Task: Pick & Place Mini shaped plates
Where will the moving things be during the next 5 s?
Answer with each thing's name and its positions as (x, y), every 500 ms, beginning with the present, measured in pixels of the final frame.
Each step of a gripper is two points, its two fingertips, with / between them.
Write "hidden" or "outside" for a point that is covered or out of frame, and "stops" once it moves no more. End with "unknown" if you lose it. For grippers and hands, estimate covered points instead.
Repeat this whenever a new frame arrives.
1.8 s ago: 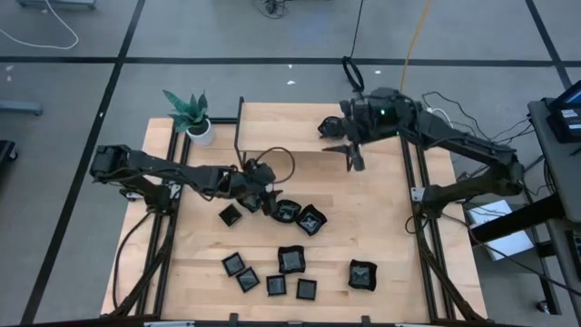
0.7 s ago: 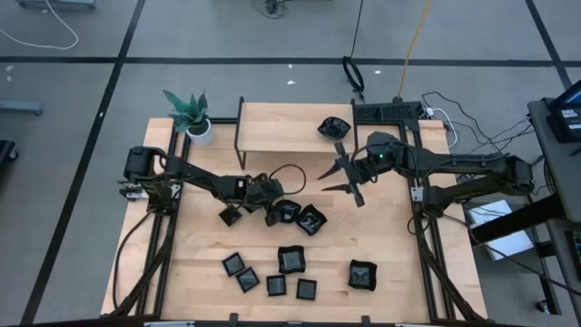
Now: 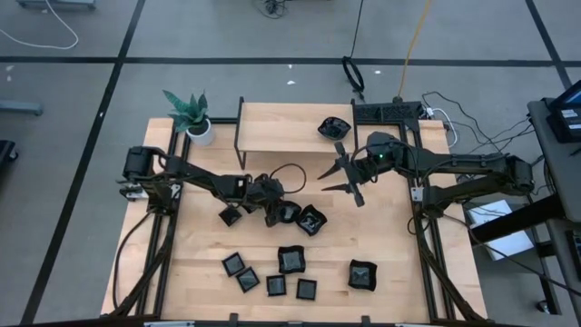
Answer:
black oval mini dish: (287, 212) (283, 201) (290, 195) (296, 190) (302, 184) (303, 187) (305, 190) (315, 137) (329, 129) (335, 127) (334, 128)
robot's left gripper: (283, 202)/(283, 202) (280, 187)/(280, 188) (277, 166)/(277, 166) (293, 167)/(293, 167) (297, 170)/(297, 170) (301, 175)/(301, 175) (307, 178)/(309, 190) (285, 167)/(291, 185) (277, 158)/(283, 172) stops
robot's right gripper: (321, 189)/(318, 180) (320, 185)/(318, 176) (313, 178)/(312, 169) (309, 177)/(309, 168) (307, 184)/(307, 175) (307, 180)/(307, 179) (307, 181)/(307, 181) (321, 125)/(321, 125) (338, 112)/(338, 112) (338, 115)/(338, 115) (339, 112)/(341, 108)

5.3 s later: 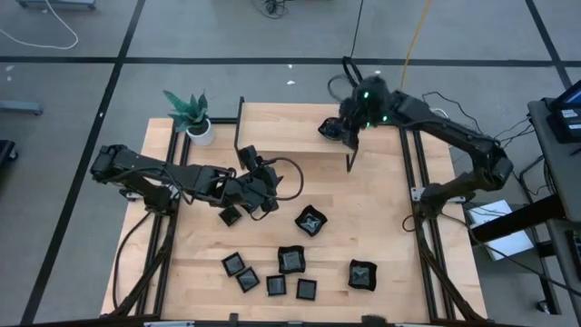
black oval mini dish: (334, 128) (334, 126) (336, 120) (336, 116) stops
black oval mini dish: (334, 128) (334, 125) (336, 120) stops
black wavy square mini dish: (251, 198) (251, 198) (251, 198) (251, 198) (251, 198) (251, 198) (251, 198) (255, 198) (261, 197) (268, 196) (269, 157)
robot's left gripper: (277, 160)/(283, 174) (278, 161)/(284, 176) (278, 161)/(284, 176) (272, 172)/(277, 186) (245, 177)/(251, 189) (232, 181)/(240, 190) (239, 185)/(247, 193) (241, 188)/(247, 195) (244, 191)/(244, 192) (260, 189)/(260, 189) (263, 140)/(263, 141)
robot's right gripper: (333, 125)/(333, 124) (333, 140)/(333, 140) (332, 129)/(332, 129) (322, 137)/(322, 137) (330, 171)/(328, 165) (353, 180)/(352, 174) (357, 190)/(357, 184) (363, 193)/(363, 187) stops

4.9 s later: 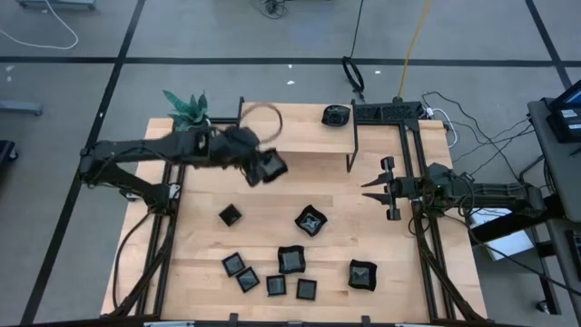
black wavy square mini dish: (271, 166) (259, 123) (258, 130) stops
robot's left gripper: (264, 151)/(264, 151) (248, 115)/(248, 115) (248, 124)/(248, 124) (246, 122)/(248, 123) (249, 121)/(250, 123) (258, 187)/(258, 189) (247, 191)/(247, 193) (239, 174)/(243, 184) (251, 185)/(253, 198) stops
robot's right gripper: (362, 193)/(361, 187) (362, 193)/(361, 187) (362, 193)/(361, 187) (362, 193)/(361, 187) (362, 194)/(361, 188) (361, 195)/(360, 189) (358, 215)/(356, 209) (342, 252)/(341, 241) (356, 264)/(357, 255) (364, 266)/(365, 258) (367, 263)/(367, 262)

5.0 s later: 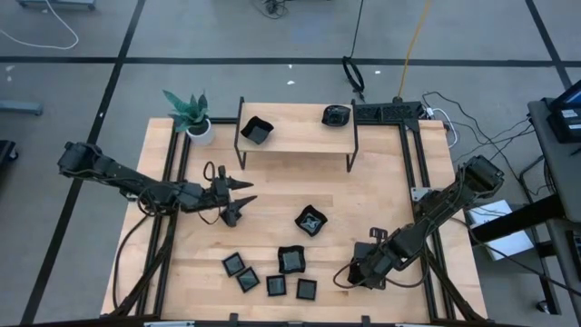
black wavy square mini dish: (362, 274) (350, 229) (339, 185) (320, 173) (317, 175) (317, 174) (316, 173) (314, 171) (311, 173) (288, 158) (257, 124)
robot's left gripper: (255, 185)/(257, 197) (255, 185)/(257, 196) (261, 181)/(264, 192) (291, 172)/(296, 183) (305, 175)/(310, 187) (301, 180)/(307, 192) (307, 178)/(311, 191) (302, 167)/(308, 178) (300, 167)/(300, 168) (276, 152)/(276, 152) (247, 118)/(247, 118)
robot's right gripper: (367, 263)/(367, 261) (359, 260)/(359, 260) (353, 180)/(353, 180) (330, 167)/(330, 167) (325, 168)/(325, 168) (328, 164)/(328, 164) (327, 165)/(327, 165) (326, 166)/(326, 166) (322, 178)/(323, 178) (323, 197)/(325, 191) (322, 197)/(325, 190)

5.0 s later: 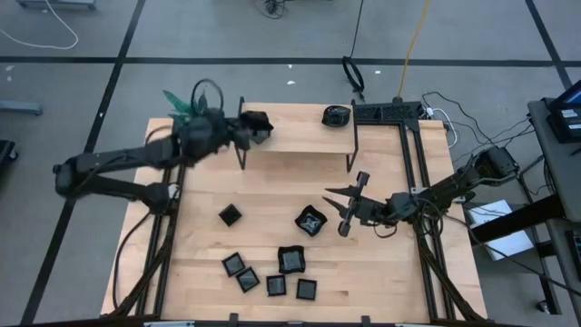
black wavy square mini dish: (255, 122) (257, 128) (261, 131) stops
black wavy square mini dish: (310, 220) (310, 220) (310, 220) (310, 220) (310, 220) (310, 220) (310, 220) (310, 220) (311, 220) (314, 209) (321, 182)
robot's left gripper: (247, 117)/(247, 117) (249, 124)/(249, 124) (252, 126)/(254, 127) (246, 116)/(251, 120) (249, 143)/(251, 150) (254, 196)/(253, 206) (254, 207)/(253, 216) stops
robot's right gripper: (322, 197)/(325, 190) (322, 195)/(325, 189) (322, 196)/(324, 189) (322, 196)/(324, 190) (319, 206)/(321, 197) (313, 217)/(316, 207) (317, 216)/(321, 207) (318, 216)/(321, 208) (320, 213)/(320, 211) (318, 212)/(318, 212) (328, 183)/(328, 183)

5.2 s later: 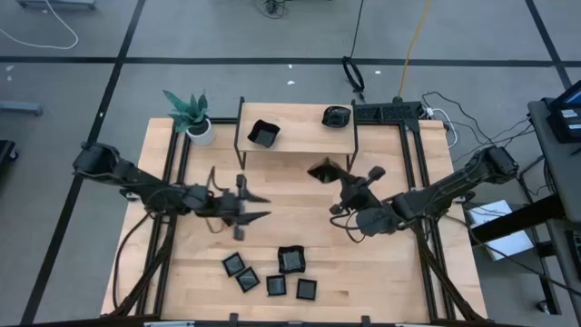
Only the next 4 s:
black wavy square mini dish: (324, 171) (312, 171) (311, 167) (311, 164) (311, 164) (299, 154) (281, 136) (272, 135) (266, 135)
robot's left gripper: (272, 201)/(272, 212) (297, 171)/(303, 186) (302, 167)/(309, 182) (300, 162)/(305, 171) (300, 161)/(300, 162) (293, 154)/(293, 155) (263, 117)/(263, 117) (249, 121)/(250, 122) (257, 127)/(258, 127)
robot's right gripper: (339, 168)/(339, 168) (329, 168)/(329, 168) (327, 163)/(327, 163) (327, 163)/(327, 163) (321, 173)/(323, 170) (320, 189)/(326, 178) (320, 191)/(327, 180) (325, 207)/(328, 195) (327, 206)/(330, 194)

